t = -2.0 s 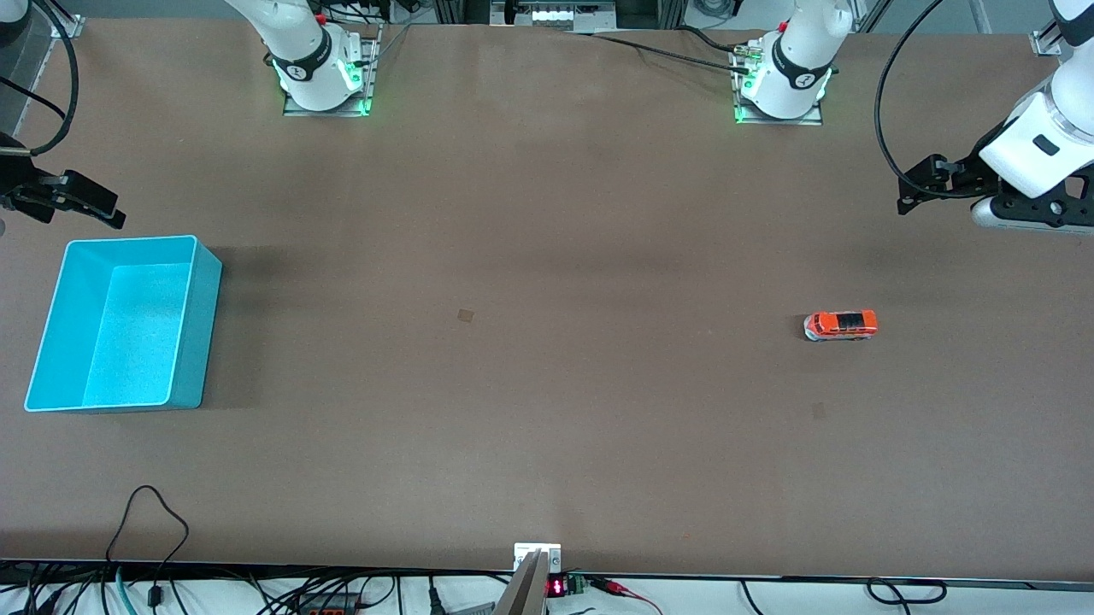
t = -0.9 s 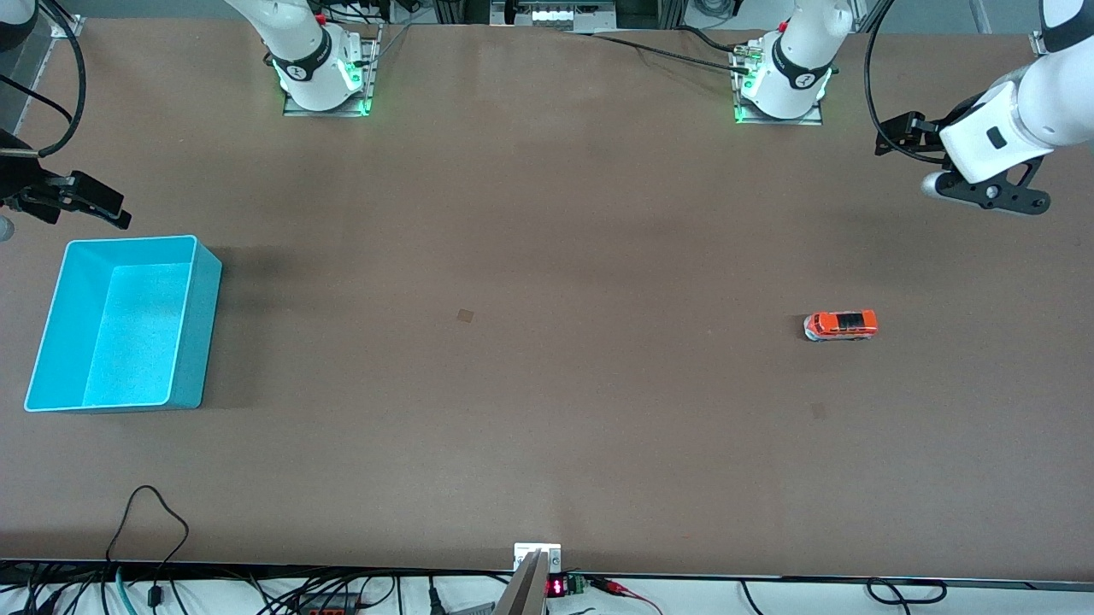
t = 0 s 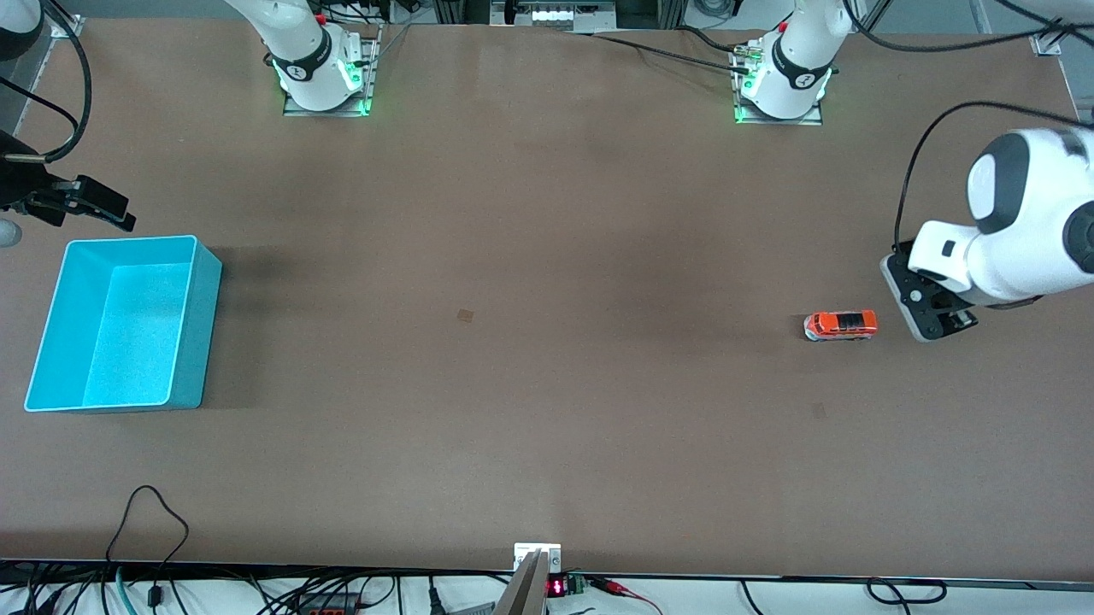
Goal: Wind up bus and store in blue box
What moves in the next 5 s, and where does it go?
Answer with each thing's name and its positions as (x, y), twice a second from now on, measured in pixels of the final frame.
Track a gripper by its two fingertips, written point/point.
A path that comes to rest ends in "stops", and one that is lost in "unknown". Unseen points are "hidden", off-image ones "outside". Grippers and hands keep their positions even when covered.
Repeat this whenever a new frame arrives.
orange toy bus: (841, 325) (841, 325) (841, 325) (841, 325) (842, 326) (854, 326) (889, 324) (923, 322) (894, 321) (783, 323) (609, 328)
robot's left gripper: (893, 268)/(917, 317) (864, 290)/(878, 336) (848, 301)/(857, 344) (846, 314)/(850, 337) (846, 315)/(849, 336) (863, 313)/(865, 335) (927, 310)/(932, 331) (941, 308)/(947, 331) (939, 290)/(950, 333) (933, 289)/(945, 333) (927, 287)/(939, 332)
robot's right gripper: (65, 217)/(130, 223) (76, 221)/(141, 225) (87, 224)/(151, 227) stops

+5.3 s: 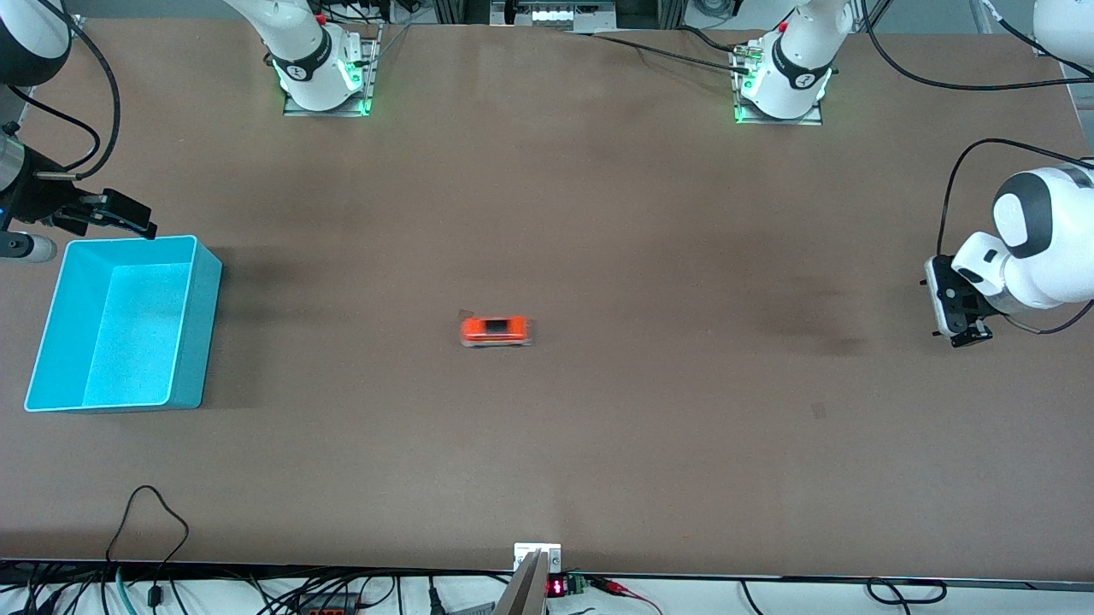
orange toy bus: (496, 331) (288, 338) (246, 338) stops
robot's left gripper: (925, 284)/(937, 330) (917, 273)/(934, 321) (951, 233)/(982, 283) (926, 199)/(980, 241) (898, 214)/(963, 231) (898, 217)/(964, 227) (897, 217)/(963, 227) (897, 215)/(962, 225) (893, 198)/(958, 209) stops
robot's right gripper: (88, 227)/(151, 231) (88, 227)/(151, 231) (89, 228)/(152, 232) (85, 231)/(148, 236) (107, 254)/(168, 257) (131, 314)/(192, 305) (170, 354)/(222, 327) (204, 354)/(231, 311) (217, 366)/(231, 320) (231, 360)/(242, 316) (234, 361)/(243, 317)

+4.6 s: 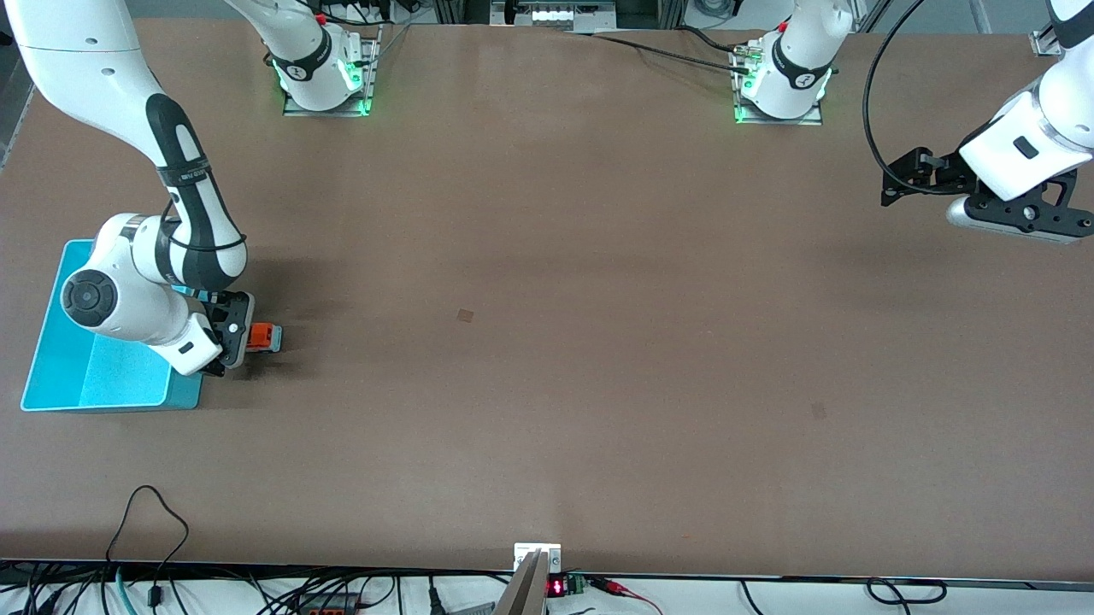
orange toy bus: (244, 338) (244, 338) (246, 340) (263, 350) (224, 366) (157, 351) (132, 332) (130, 326) (129, 325) (137, 331) (136, 338)
robot's right gripper: (231, 359)/(241, 315) (236, 359)/(244, 317) (241, 352)/(245, 327) (255, 364)/(263, 339) (211, 378)/(234, 356) (150, 350)/(180, 339) (130, 326)/(158, 323) (111, 324)/(139, 323) (121, 323)/(148, 322) (123, 329)/(152, 329) (103, 338)/(150, 338)

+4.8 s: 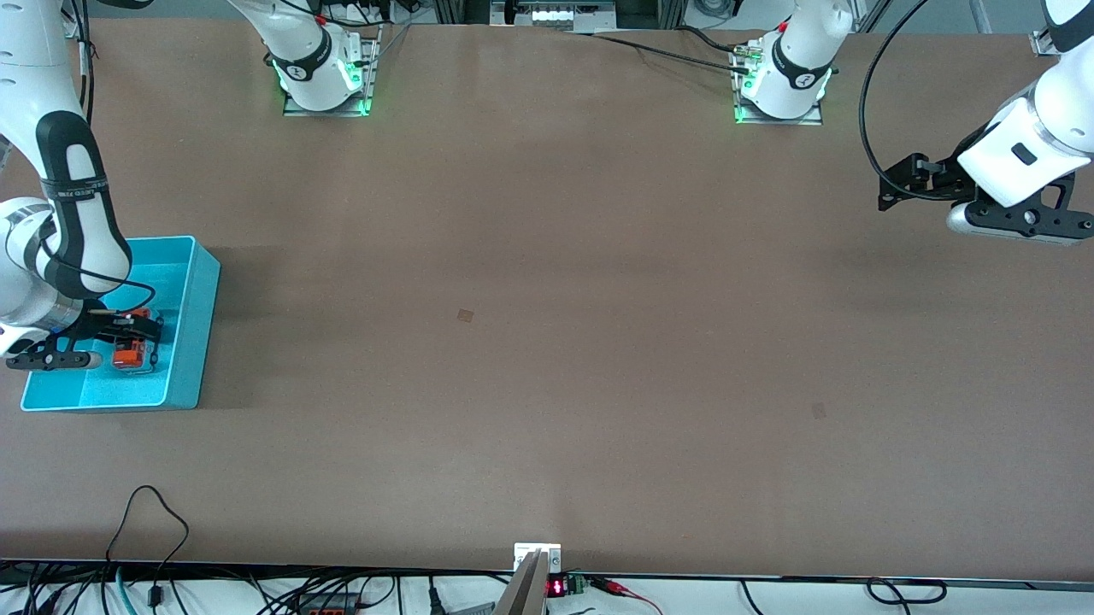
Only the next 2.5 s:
robot's right gripper: (113, 335)/(153, 335) (82, 343)/(132, 342) (59, 332)/(113, 327) (71, 291)/(132, 291) (58, 253)/(123, 259) (50, 243)/(114, 247)

